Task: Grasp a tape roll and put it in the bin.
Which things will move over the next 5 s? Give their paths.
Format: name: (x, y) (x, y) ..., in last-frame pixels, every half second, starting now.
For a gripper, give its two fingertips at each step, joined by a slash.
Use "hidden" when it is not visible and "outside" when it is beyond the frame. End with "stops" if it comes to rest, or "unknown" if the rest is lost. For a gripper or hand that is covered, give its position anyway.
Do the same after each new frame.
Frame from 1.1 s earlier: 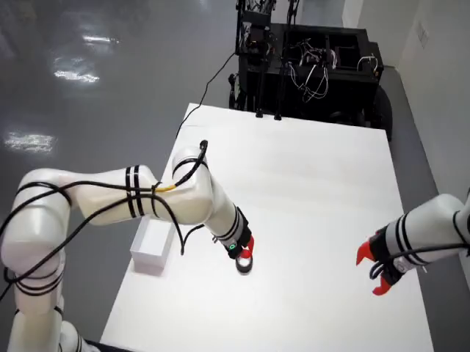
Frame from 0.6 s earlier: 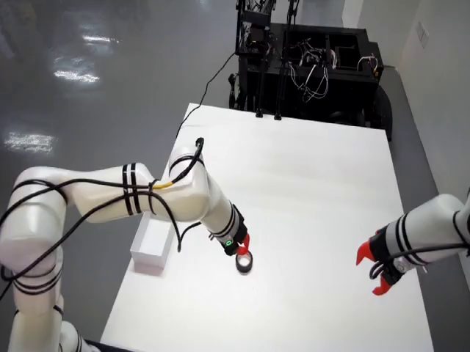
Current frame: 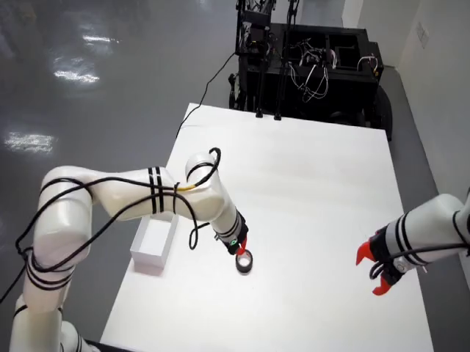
black tape roll: (244, 262) (244, 262) (244, 262) (244, 262) (244, 262) (244, 262) (244, 262) (245, 261) (248, 259) (248, 258) (251, 250)
gripper: (241, 250)/(239, 252) (252, 234)/(243, 247) (258, 239)/(247, 253) (250, 248)/(240, 262) (246, 256)/(235, 270) (248, 258)/(237, 273) (252, 258)/(241, 274) (251, 258)/(241, 274) (247, 267)/(244, 270) (246, 270)/(245, 271) (250, 263)/(250, 264)

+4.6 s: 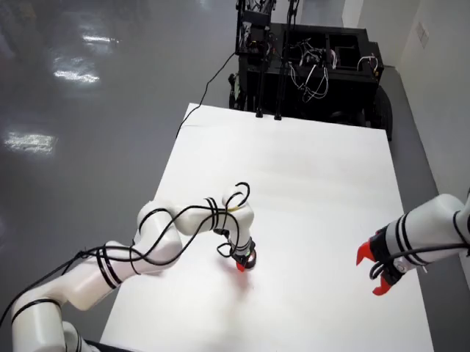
black tape roll: (248, 258) (251, 248) (238, 228) (206, 206) (168, 198) (149, 203) (147, 223) (151, 243) (155, 241) stops
gripper: (246, 270)/(246, 271) (251, 260)/(251, 261) (240, 236)/(239, 237) (202, 214)/(201, 215) (166, 205)/(166, 205) (147, 209)/(147, 209) (150, 220)/(150, 221) (154, 213)/(156, 230) (169, 223)/(169, 223) (202, 223)/(202, 223) (236, 238)/(236, 238)

